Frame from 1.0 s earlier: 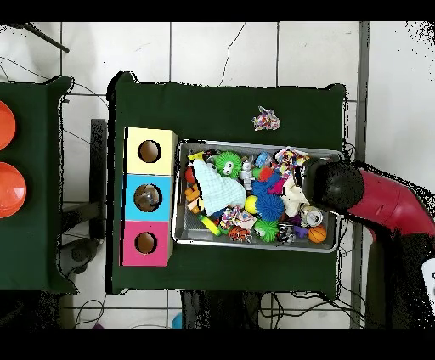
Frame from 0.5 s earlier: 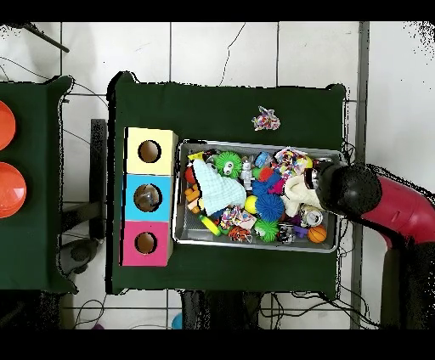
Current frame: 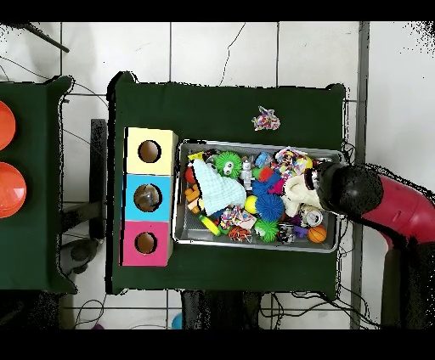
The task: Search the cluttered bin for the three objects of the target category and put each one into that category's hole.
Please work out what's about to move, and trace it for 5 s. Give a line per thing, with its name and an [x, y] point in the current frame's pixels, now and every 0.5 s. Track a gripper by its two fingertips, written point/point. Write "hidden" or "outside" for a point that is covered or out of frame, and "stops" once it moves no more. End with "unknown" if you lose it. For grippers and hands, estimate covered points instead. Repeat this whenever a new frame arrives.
gripper: [315, 172]/[330, 170] [301, 162]/[316, 158] [290, 149]/[305, 145] [282, 137]/[296, 133] [271, 131]/[285, 126] [265, 129]/[278, 125] [262, 134]/[275, 130] [260, 139]/[273, 135] [261, 140]/[274, 136] stops

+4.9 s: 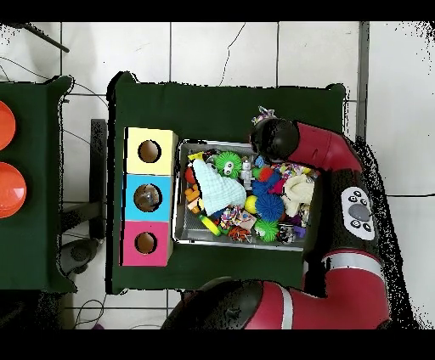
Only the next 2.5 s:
gripper: [264, 139]/[277, 135] [269, 135]/[283, 131] [271, 138]/[284, 134] [270, 145]/[283, 141] stops

